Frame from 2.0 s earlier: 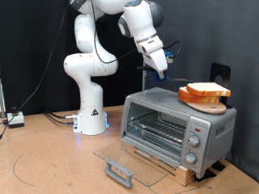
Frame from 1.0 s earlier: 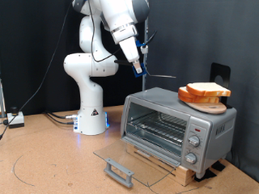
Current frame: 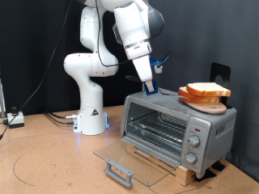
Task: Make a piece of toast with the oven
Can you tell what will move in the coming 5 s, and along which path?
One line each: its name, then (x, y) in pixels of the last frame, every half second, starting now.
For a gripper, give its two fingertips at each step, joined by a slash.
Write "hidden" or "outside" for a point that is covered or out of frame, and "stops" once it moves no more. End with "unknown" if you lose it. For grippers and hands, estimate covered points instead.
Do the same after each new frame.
spatula with black handle and blue grip block: (154, 87) (165, 87) (167, 83) (170, 81) (172, 81) (176, 82) (180, 83) (182, 83) (178, 79) (174, 76) (167, 75)
slice of white bread: (208, 89) (208, 89) (208, 88) (208, 86) (207, 86) (206, 86) (206, 84) (205, 82) (200, 79) (196, 75) (189, 74)
gripper: (152, 91)/(151, 89) (162, 90)/(161, 88) (167, 86)/(165, 84) (167, 82)/(165, 80) (169, 83)/(167, 81) (173, 84)/(171, 82) (176, 85)/(174, 83) (181, 85)/(179, 83) (177, 85)/(176, 83) (171, 79)/(170, 76) (163, 78)/(162, 75)

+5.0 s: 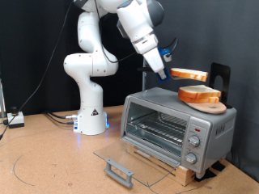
spatula with black handle and blue grip block: (167, 75) (144, 78) (124, 77) (111, 82) (101, 90) (100, 107) (107, 114) (116, 119) (129, 120) (134, 120) (138, 117)
slice of white bread: (189, 74) (169, 79) (151, 79) (137, 85) (126, 94) (125, 113) (130, 119) (138, 124) (150, 126) (155, 127) (160, 124)
gripper: (163, 78)/(162, 75) (141, 80)/(141, 78) (119, 81)/(122, 78) (97, 84)/(101, 82) (95, 94)/(97, 91) (93, 113)/(95, 109) (98, 121)/(99, 116) (113, 123)/(112, 118) (128, 124)/(125, 120) (131, 124)/(127, 121) (135, 120)/(131, 117)

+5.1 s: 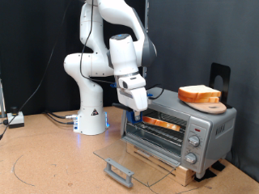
spatula with black handle and blue grip block: (139, 116) (143, 114) (135, 119) (126, 123) (128, 123) (132, 120) (132, 120) (124, 122) (120, 121) (120, 107) (121, 91)
slice of white bread: (161, 123) (164, 120) (162, 124) (159, 129) (161, 128) (164, 125) stops
gripper: (136, 119)/(132, 117) (140, 117)/(136, 114) (132, 120)/(129, 117) (120, 128)/(118, 124) (122, 127)/(120, 123) (127, 123)/(125, 120) (128, 123)/(126, 119) (118, 126)/(117, 122) (115, 126)/(114, 122) (117, 110)/(116, 107) (117, 93)/(116, 90)

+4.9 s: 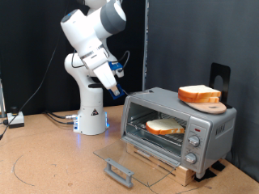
spatula with black handle and blue grip block: (120, 91) (129, 86) (142, 82) (152, 81) (159, 84) (160, 89) stops
gripper: (117, 94)/(116, 92) (126, 89)/(125, 85) (140, 84)/(137, 80) (152, 81)/(148, 78) (157, 87)/(154, 84) (160, 90)/(157, 87) (164, 84)/(158, 77) (162, 76)/(156, 69) (147, 81)/(144, 73) (133, 82)/(132, 73) (122, 86)/(123, 76)

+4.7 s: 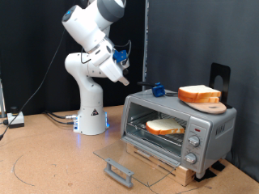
gripper: (127, 83)/(127, 74) (123, 86)/(125, 75) (108, 97)/(120, 81) (102, 101)/(114, 83) (87, 114)/(100, 94) (72, 130)/(89, 111) (71, 138)/(85, 118) (74, 147)/(87, 127) (78, 159)/(91, 140) (85, 165)/(97, 146) (100, 160)/(110, 141)

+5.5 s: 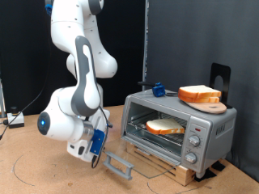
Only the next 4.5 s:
glass oven door with gray handle: (136, 158) (137, 148) (142, 138) (149, 131) (155, 129) stops
gripper: (103, 148)/(111, 128) (105, 133)/(110, 113) (113, 122)/(117, 101) (122, 112)/(125, 92) (125, 110)/(129, 91) (116, 117)/(123, 97) (112, 116)/(118, 96) (106, 124)/(114, 103) (118, 125)/(123, 103) (127, 132)/(132, 108)

